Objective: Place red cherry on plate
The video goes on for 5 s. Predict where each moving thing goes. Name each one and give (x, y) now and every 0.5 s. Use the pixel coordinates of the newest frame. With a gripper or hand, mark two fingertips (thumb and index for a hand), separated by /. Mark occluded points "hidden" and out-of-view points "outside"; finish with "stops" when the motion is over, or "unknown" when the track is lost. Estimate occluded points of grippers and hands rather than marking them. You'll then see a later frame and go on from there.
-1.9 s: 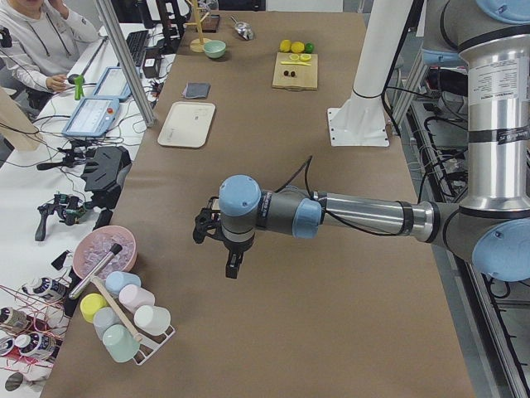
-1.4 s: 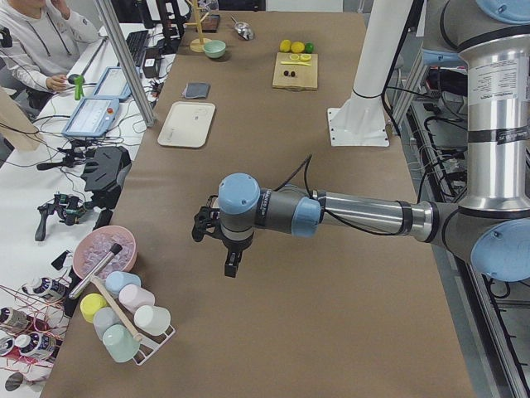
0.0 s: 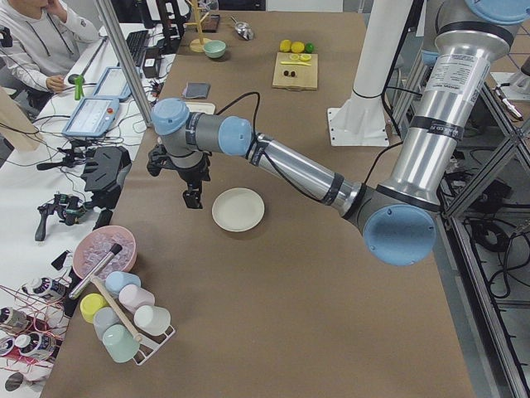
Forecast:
round cream plate: (238, 209) (238, 209) (238, 209) (238, 209) (238, 205) (238, 200) (232, 176) (224, 144) (236, 130) (249, 120) (261, 118)
human hand on the right: (46, 7)/(46, 1) (47, 20)/(44, 20) (51, 34)/(49, 38) (61, 48)/(69, 54) (61, 51)/(68, 58) (60, 54)/(67, 61) (58, 56)/(65, 62) (58, 57)/(64, 63) (86, 46)/(92, 48) (87, 43)/(90, 44) (58, 51)/(57, 57)
robot's left gripper: (200, 208)/(207, 183) (215, 227)/(221, 204) (224, 243)/(230, 222) (230, 241)/(235, 221) (233, 230)/(234, 224) (233, 221)/(234, 220) (224, 210)/(224, 209) (217, 170)/(217, 169) (231, 143)/(231, 142) (254, 135)/(254, 134) (267, 132)/(267, 131)

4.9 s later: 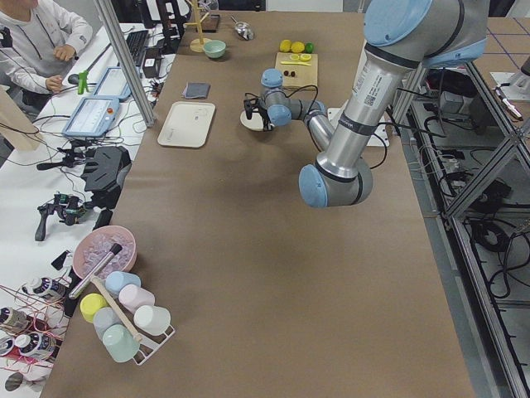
human hand on the left: (61, 78)/(62, 84) (62, 78)/(63, 84) (63, 78)/(64, 84) (64, 78)/(65, 84) (64, 78)/(65, 84) (60, 73)/(63, 78) (57, 67)/(60, 73) outside outside outside outside
human hand on the right: (57, 50)/(56, 56) (60, 54)/(59, 60) (63, 59)/(62, 65) (65, 64)/(64, 70) (65, 64)/(65, 70) (65, 64)/(65, 70) (62, 57)/(61, 62) (38, 18)/(37, 13) (33, 9)/(32, 2) stops
robot's left gripper: (265, 132)/(265, 131) (269, 133)/(269, 132) (270, 136)/(269, 130) (261, 140)/(259, 123) (235, 165)/(237, 146) (214, 213)/(223, 191) (212, 273)/(225, 246) (220, 304)/(233, 274) (226, 303)/(239, 273) (227, 300)/(241, 270) (225, 292)/(238, 263)
robot's right gripper: (258, 15)/(257, 6) (258, 15)/(257, 7) (258, 15)/(256, 7) (258, 15)/(256, 7) (258, 16)/(256, 8) (258, 16)/(256, 8) (258, 18)/(256, 10) (257, 18)/(256, 10) (253, 30)/(253, 23) (270, 52)/(268, 45) (282, 69)/(279, 60)

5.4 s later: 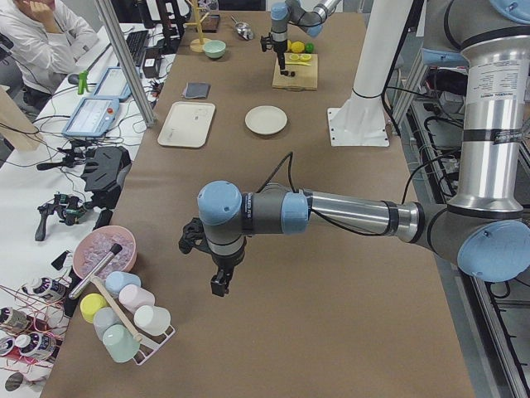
dark red cherry pair: (289, 74) (289, 74) (289, 73) (288, 72) (283, 75) (276, 80) (269, 84) (272, 99) (275, 113) (273, 119) (273, 119)
robot's right gripper: (282, 77)/(281, 68) (285, 79)/(283, 71) (286, 81)/(285, 75) (284, 79)/(284, 77) (271, 72)/(271, 70) (256, 64)/(256, 63) (255, 79)/(255, 78) (266, 104)/(267, 102) (268, 114)/(269, 111) (265, 115)/(268, 104) (255, 91)/(257, 80)

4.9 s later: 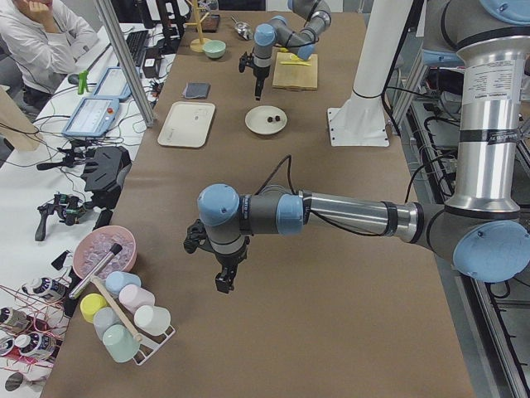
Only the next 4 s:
robot's left gripper: (230, 288)/(243, 259) (231, 290)/(243, 261) (235, 293)/(246, 264) (238, 295)/(249, 265) (244, 296)/(254, 267) (248, 297)/(259, 267) stops
robot's right gripper: (259, 102)/(261, 91) (248, 63)/(249, 52) (243, 36)/(243, 27) (251, 18)/(250, 10) (257, 11)/(256, 3) (261, 8)/(261, 1) (264, 5)/outside stops

